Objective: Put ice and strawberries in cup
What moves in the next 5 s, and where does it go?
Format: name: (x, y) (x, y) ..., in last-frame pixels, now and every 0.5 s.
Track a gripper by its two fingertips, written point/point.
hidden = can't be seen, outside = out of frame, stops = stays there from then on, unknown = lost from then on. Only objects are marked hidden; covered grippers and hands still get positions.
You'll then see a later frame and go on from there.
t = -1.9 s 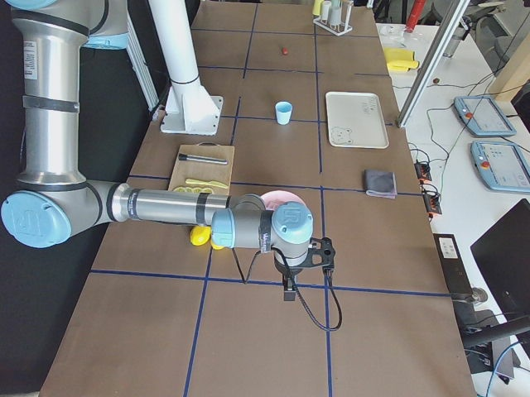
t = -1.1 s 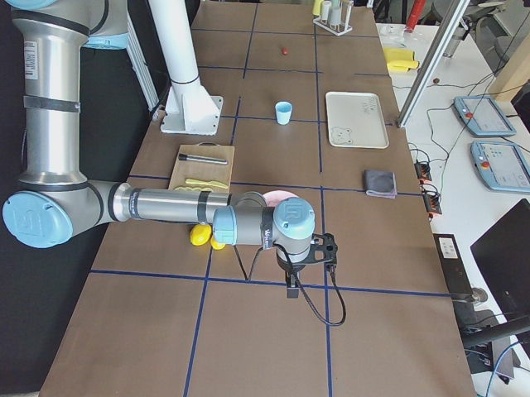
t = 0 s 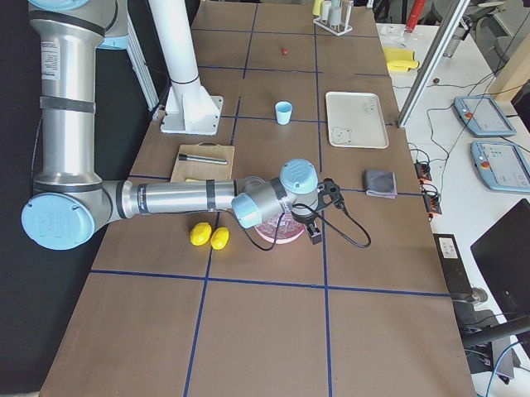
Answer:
clear ice cube: hidden (289, 215) (289, 215) (289, 215) (289, 215) (289, 215) (291, 209) (293, 173) (295, 137) (298, 100) (293, 88)
robot's right gripper: (302, 214)/(314, 238) (295, 200)/(307, 221) (290, 193)/(300, 213) (284, 199)/(293, 219) (281, 201)/(289, 220) (282, 206)/(286, 215) (285, 204)/(287, 209) (304, 185)/(307, 190) (315, 145)/(317, 150) (302, 97)/(303, 102) (293, 83)/(293, 87)

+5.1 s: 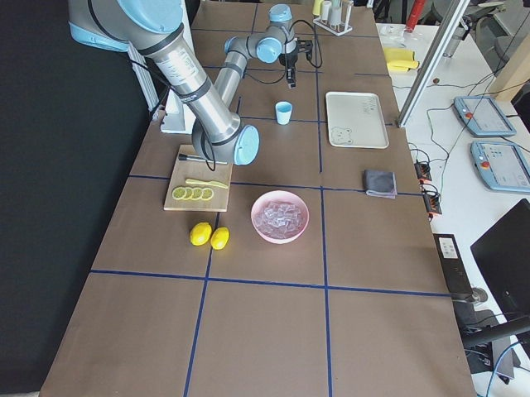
clear ice cube: (292, 87) (288, 98) hidden hidden hidden hidden hidden hidden hidden hidden hidden
robot's right gripper: (294, 82)/(293, 86) (290, 94)/(289, 98) (284, 99)/(284, 103) (284, 96)/(284, 104) (289, 91)/(289, 104) (292, 105)/(295, 119) (290, 133)/(297, 148) (284, 165)/(293, 183) (280, 194)/(290, 214) (278, 207)/(287, 226) (279, 208)/(288, 227)

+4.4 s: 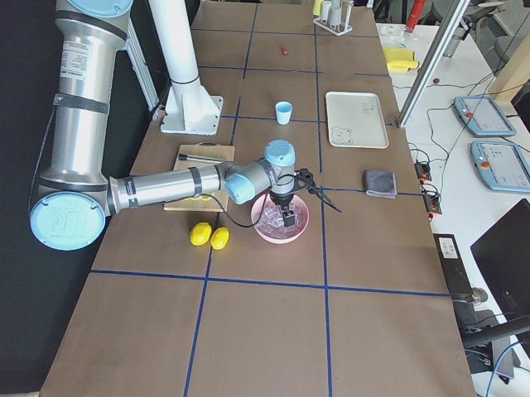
clear ice cube: (287, 222) (287, 222) (287, 222) (287, 222) (287, 222) (287, 222) (294, 213) (298, 175) (303, 136) (302, 112) (295, 104)
robot's right gripper: (278, 206)/(287, 225) (279, 208)/(288, 227) (279, 208)/(288, 227) (279, 210)/(287, 228) (280, 216)/(284, 225) (281, 217)/(283, 222) (290, 207)/(293, 212) (303, 181)/(305, 186) (311, 137)/(312, 142) (298, 101)/(298, 105) (290, 96)/(290, 100)

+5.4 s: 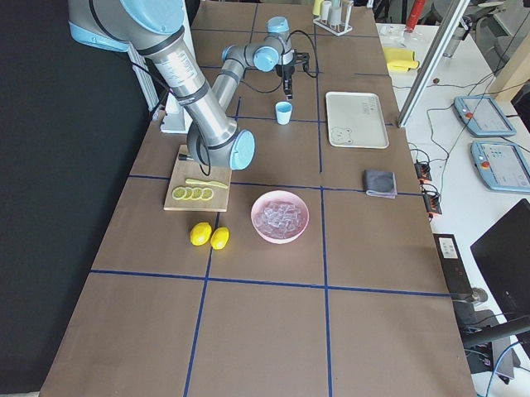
robot's right gripper: (290, 95)/(290, 99) (288, 98)/(288, 101) (289, 93)/(288, 102) (297, 88)/(297, 102) (303, 103)/(306, 118) (298, 131)/(306, 148) (286, 167)/(295, 186) (283, 191)/(291, 211) (285, 195)/(285, 216) (280, 198)/(273, 218) (273, 204)/(264, 222)

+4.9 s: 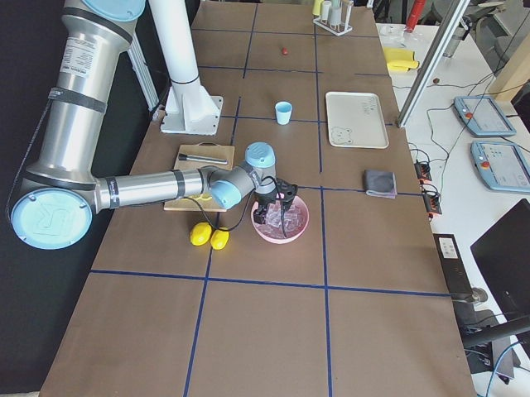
clear ice cube: (263, 218) (263, 218) (263, 218) (267, 214) (273, 206) (280, 198) (288, 176) (297, 153) (300, 130) (292, 106) hidden
robot's right gripper: (273, 204)/(264, 222) (274, 202)/(266, 219) (274, 205)/(267, 218) (271, 209)/(269, 214) (274, 197)/(272, 203) (285, 193)/(284, 199) (289, 186)/(291, 192) (303, 146)/(304, 151) (296, 105)/(297, 109) (290, 94)/(290, 98) (285, 99)/(285, 102)

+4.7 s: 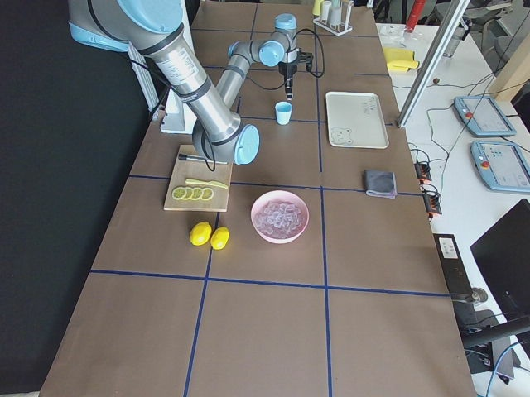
robot's left gripper: outside outside outside outside outside outside outside outside (303, 4)/(300, 10) (296, 16)/(293, 23) (288, 30)/(285, 38)
robot's right gripper: (288, 96)/(288, 99) (285, 100)/(285, 103) (285, 95)/(285, 104) (296, 89)/(296, 101) (318, 96)/(321, 111) (329, 136)/(338, 155) (308, 198)/(321, 222) (271, 245)/(275, 275) (272, 248)/(273, 278) stops

